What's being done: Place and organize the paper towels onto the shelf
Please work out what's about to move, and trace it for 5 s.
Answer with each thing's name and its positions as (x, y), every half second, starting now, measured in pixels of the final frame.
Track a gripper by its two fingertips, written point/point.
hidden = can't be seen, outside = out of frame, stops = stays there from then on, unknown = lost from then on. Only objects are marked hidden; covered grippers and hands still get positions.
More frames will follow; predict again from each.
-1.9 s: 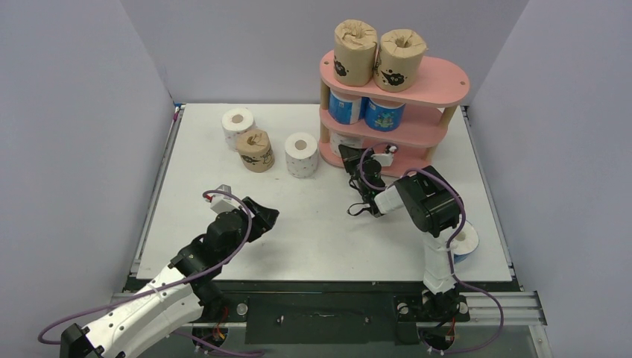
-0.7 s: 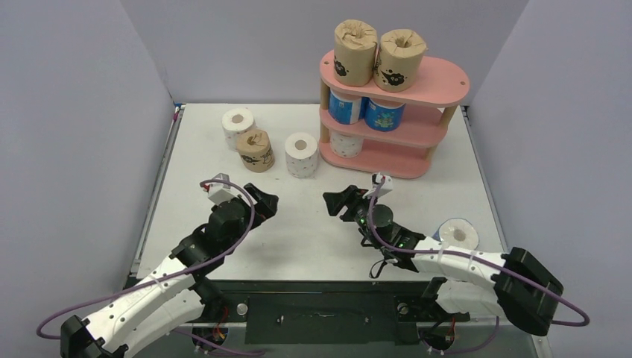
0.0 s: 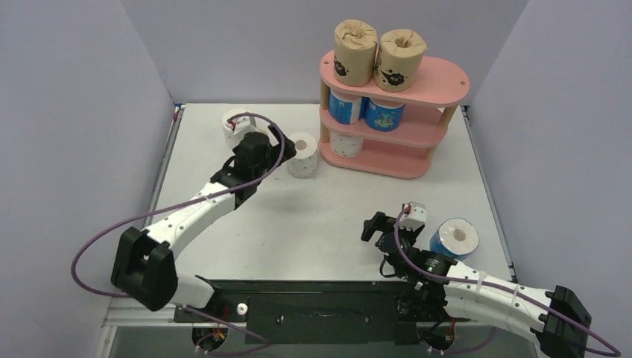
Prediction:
white dotted paper roll: (301, 155) (301, 155) (301, 155) (301, 155) (301, 155) (301, 159) (326, 176) (349, 191) (359, 190) (364, 181) (370, 171)
robot's left gripper: (268, 157)/(292, 144) (281, 146)/(302, 128) (281, 147)/(301, 131) (280, 150)/(298, 141) (283, 155)/(299, 147) (287, 155)/(295, 151) (302, 163)/(311, 160) (336, 189)/(345, 188) (343, 184)/(351, 181) (353, 170)/(361, 166) (356, 163)/(364, 160)
robot's right gripper: (365, 221)/(393, 228) (365, 223)/(392, 229) (367, 223)/(393, 229) (367, 224)/(392, 229) (367, 224)/(392, 229) (367, 224)/(392, 229) (372, 220)/(397, 226) (383, 216)/(407, 225) (392, 216)/(415, 227) (396, 215)/(418, 228) (397, 215)/(419, 228)

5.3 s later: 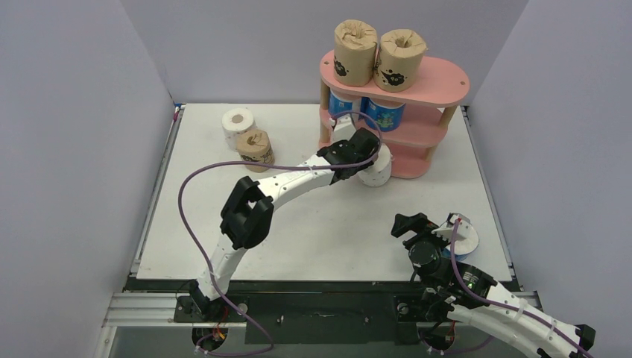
robot's left gripper: (357, 161)/(366, 158) (359, 157)/(367, 154) (361, 152)/(369, 149) (362, 153)/(373, 149) (362, 155)/(377, 150) (364, 155)/(380, 150) (364, 156)/(386, 150) (354, 150)/(380, 143) (352, 162)/(369, 159) (371, 180)/(371, 180) (380, 179)/(380, 179)

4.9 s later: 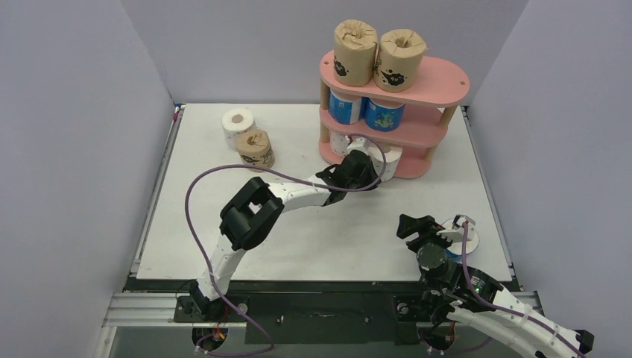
robot's left gripper: (379, 180)/(379, 180) (380, 173)/(381, 173) (379, 172)/(380, 172) (374, 168)/(375, 168) (365, 156)/(366, 156) (342, 163)/(344, 162) (303, 197)/(305, 197) (289, 204)/(290, 203) stops
robot's right gripper: (402, 216)/(419, 226) (402, 216)/(419, 226) (402, 216)/(419, 226) (402, 216)/(418, 226) (401, 216)/(418, 226) (396, 201)/(415, 211) (387, 184)/(397, 192) (379, 176)/(381, 177) (372, 162)/(374, 163) (372, 159)/(374, 161) (380, 161)/(381, 162)

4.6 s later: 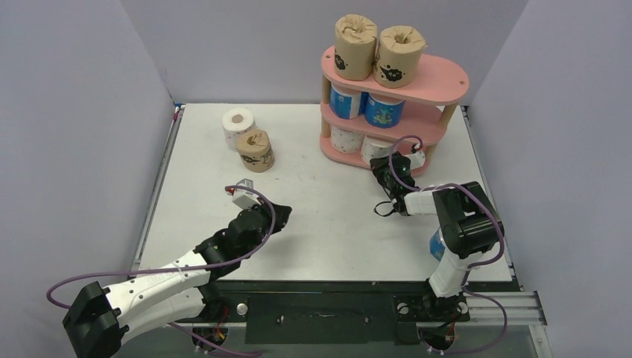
robot's left gripper: (288, 208)/(289, 207) (289, 208)/(290, 208) (289, 208)/(290, 207) (289, 209)/(291, 209) (290, 210)/(292, 210) (291, 211)/(293, 210) (286, 208)/(291, 206) (246, 193)/(268, 179) (227, 174)/(249, 154) (215, 165)/(234, 143) (229, 155)/(248, 137)
robot's right gripper: (372, 159)/(374, 160) (382, 157)/(383, 158) (379, 154)/(379, 155) (379, 149)/(379, 151) (378, 149)/(379, 150) (378, 150)/(378, 151) (372, 164)/(374, 167) (354, 198)/(367, 199) (369, 214)/(396, 217) stops

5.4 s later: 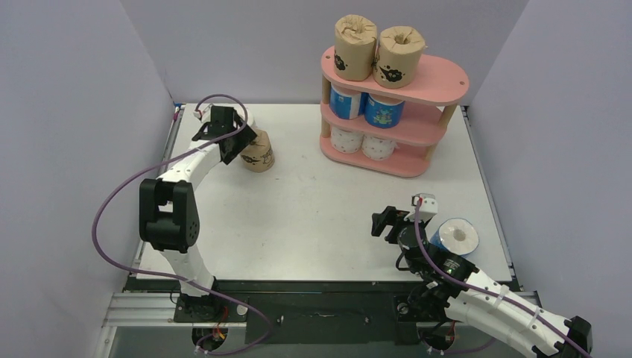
brown wrapped paper roll: (255, 150) (255, 150) (260, 153) (277, 163) (324, 193) (343, 224) (348, 232) stops
robot's left gripper: (235, 155)/(252, 139) (237, 156)/(249, 144) (243, 155)/(251, 148) (259, 158)/(267, 154) (306, 190)/(315, 189) (328, 220)/(337, 222) (332, 222)/(345, 225) (326, 221)/(353, 227) (305, 200)/(335, 203) (289, 221)/(313, 223) (295, 223)/(318, 225)
robot's right gripper: (374, 215)/(398, 218) (374, 215)/(398, 218) (375, 215)/(399, 219) (376, 216)/(401, 219) (386, 208)/(412, 215) (392, 209)/(418, 217) (394, 209)/(419, 219) (393, 210)/(418, 219) (378, 211)/(405, 218) (359, 219)/(383, 221) (359, 222)/(382, 223)

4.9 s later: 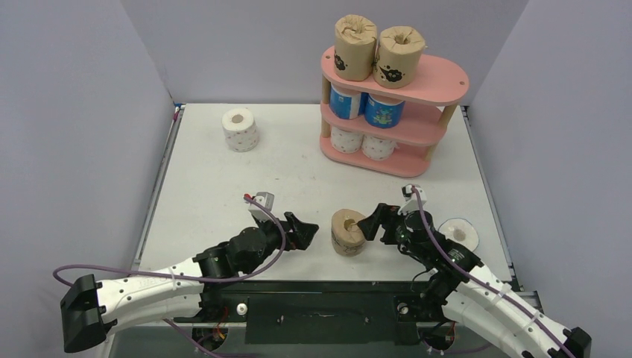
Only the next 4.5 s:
robot's left gripper: (294, 222)/(317, 225) (301, 225)/(323, 228) (307, 229)/(330, 232) (308, 230)/(331, 233) (308, 229)/(330, 232) (305, 224)/(326, 228) stops

